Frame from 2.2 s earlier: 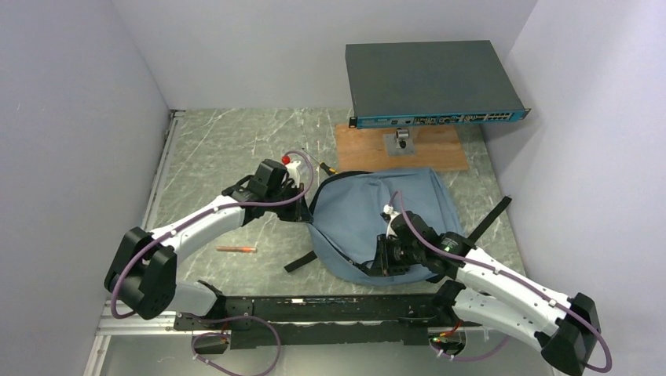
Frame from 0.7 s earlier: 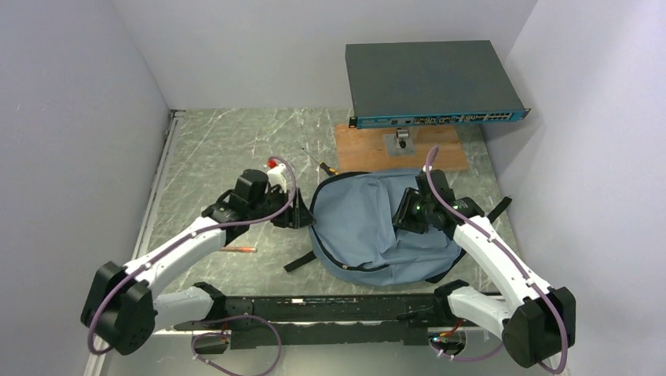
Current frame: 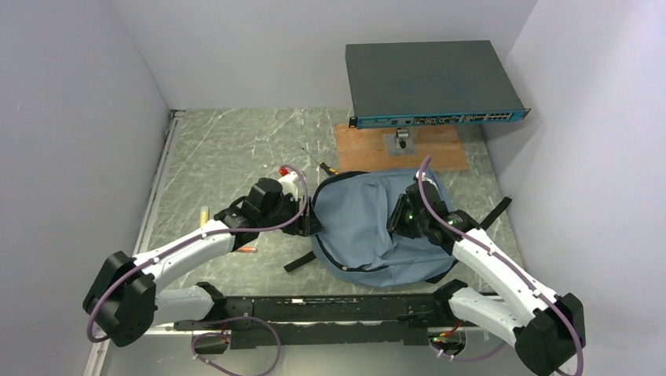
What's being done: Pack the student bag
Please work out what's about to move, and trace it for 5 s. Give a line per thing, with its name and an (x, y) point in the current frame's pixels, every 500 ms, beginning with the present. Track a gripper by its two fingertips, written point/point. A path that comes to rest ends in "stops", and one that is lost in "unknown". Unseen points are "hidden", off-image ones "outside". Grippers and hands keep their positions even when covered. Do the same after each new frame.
robot's left gripper: (310, 225)/(324, 228) (333, 215)/(351, 225) (362, 207)/(382, 208) (373, 213)/(377, 213) (375, 213)/(376, 213) (376, 214)/(376, 214) (376, 214)/(376, 214) (376, 215)/(376, 215) (360, 223)/(372, 226) (371, 245)/(379, 249) (375, 247)/(376, 247)
robot's right gripper: (386, 226)/(392, 228) (389, 221)/(389, 221) (372, 231)/(377, 231) (377, 238)/(383, 237) (387, 231)/(390, 231) (386, 228)/(391, 229) (383, 227)/(385, 228) (377, 228)/(381, 230) (377, 223)/(378, 223) (382, 215)/(382, 215) (386, 185)/(386, 185)

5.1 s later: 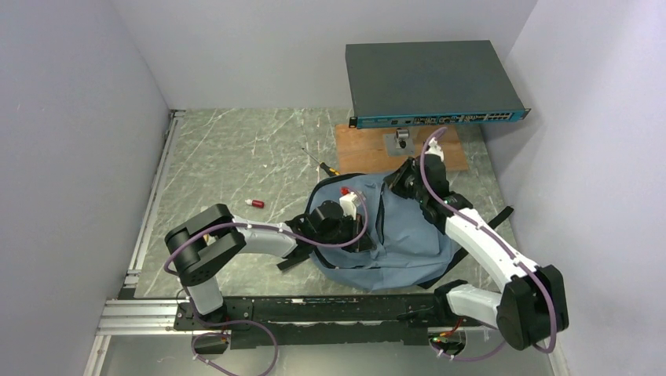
yellow highlighter: (204, 224) (204, 224) (204, 224) hidden hidden (204, 224) (204, 224) (207, 224) (224, 201) (244, 194) (278, 200)
robot's left gripper: (375, 247)/(375, 247) (374, 245)/(374, 245) (363, 238)/(368, 241) (284, 209)/(305, 219) (232, 221)/(260, 215) (195, 236)/(216, 214) (191, 235)/(214, 223) (209, 227)/(210, 226) (225, 200)/(228, 200) (246, 197)/(249, 197) (264, 199)/(267, 199)
robot's right gripper: (387, 178)/(387, 178) (382, 170)/(384, 170) (372, 188)/(391, 186) (324, 194)/(343, 186) (304, 206)/(321, 196) (305, 220)/(319, 208) (315, 210)/(330, 199) (319, 210)/(334, 199) (373, 196)/(395, 192) (379, 211)/(398, 210) (391, 214)/(392, 214)

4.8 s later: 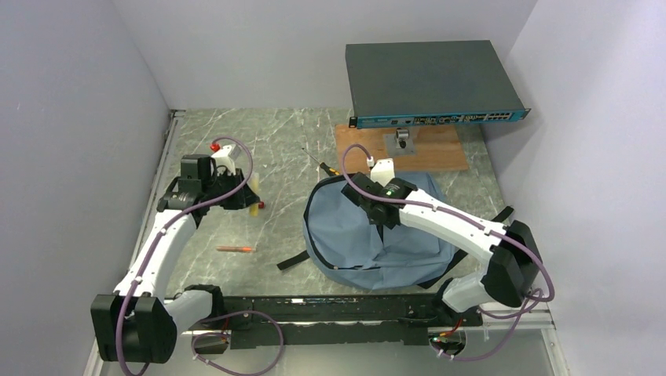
yellow highlighter: (254, 195) (318, 209) (370, 226) (380, 221) hidden hidden hidden hidden hidden hidden hidden
robot's left gripper: (255, 199)/(258, 199) (315, 212)/(317, 212) (371, 230)/(372, 229) (384, 224)/(385, 222) (379, 218)/(388, 208) (368, 211)/(383, 204) (274, 195)/(297, 193) (221, 234)/(244, 217) (228, 258)/(242, 233) (229, 263)/(237, 244) (230, 260)/(230, 260)
robot's right gripper: (383, 214)/(396, 213) (390, 212)/(390, 212) (385, 212)/(386, 212) (385, 212)/(386, 212) (383, 213)/(384, 212) (390, 208)/(390, 208) (384, 208)/(384, 208) stops

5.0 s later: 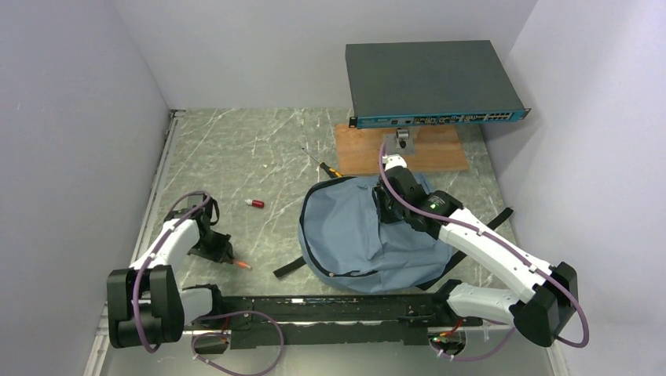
orange pen: (233, 261) (242, 222) (290, 214) (345, 213) (375, 216) (377, 214) hidden hidden hidden hidden hidden
robot's left gripper: (230, 259)/(230, 259) (239, 221)/(239, 221) (286, 206)/(286, 206) (348, 213)/(348, 213) (377, 216)/(377, 216) (376, 212)/(376, 211) (377, 212)/(386, 202) (357, 203)/(371, 202) (277, 193)/(298, 187) (237, 207)/(259, 186) (248, 217)/(263, 197)

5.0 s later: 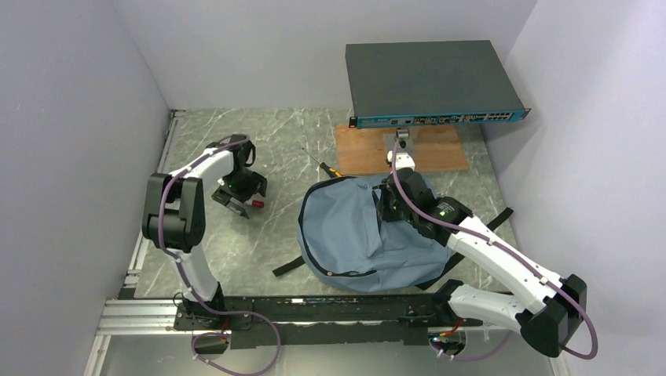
small red bottle with white cap: (255, 204) (256, 207) (257, 214) (278, 216) (304, 218) (336, 217) (364, 215) (377, 216) stops
robot's left gripper: (247, 217)/(262, 197) (252, 212)/(258, 204) (258, 214)/(258, 214) (280, 218)/(281, 218) (306, 222)/(306, 222) (338, 221)/(338, 221) (373, 218)/(374, 218) (381, 215)/(385, 213) (360, 217)/(381, 210) (351, 215)/(373, 213) (335, 215)/(356, 215)

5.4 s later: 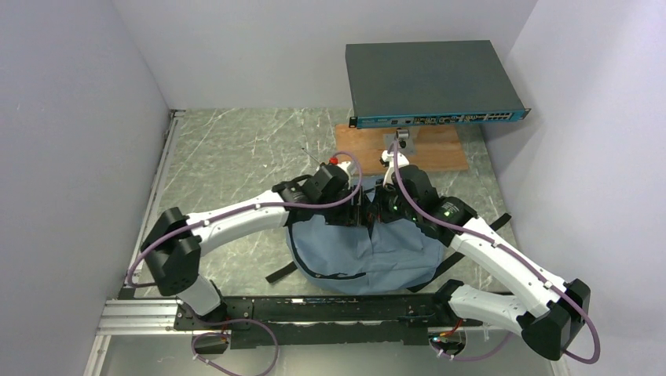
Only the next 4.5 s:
blue backpack: (365, 235) (365, 235) (365, 235) (362, 241) (360, 246) (359, 246) stops
robot's left gripper: (350, 223)/(367, 223) (345, 206)/(362, 205) (351, 206)/(365, 205) (352, 209)/(352, 209) (352, 214)/(352, 214) (349, 214)/(349, 214) (345, 214)/(345, 214) (344, 215)/(344, 215) (343, 214)/(343, 214) (335, 206)/(346, 203)
robot's right gripper: (370, 208)/(370, 208) (371, 209)/(371, 209) (370, 209)/(370, 209) (361, 222)/(362, 221) (350, 232)/(360, 229) (353, 197)/(364, 194) (352, 200)/(359, 193) (347, 209)/(354, 199) (348, 205)/(348, 205) (354, 212)/(354, 211)

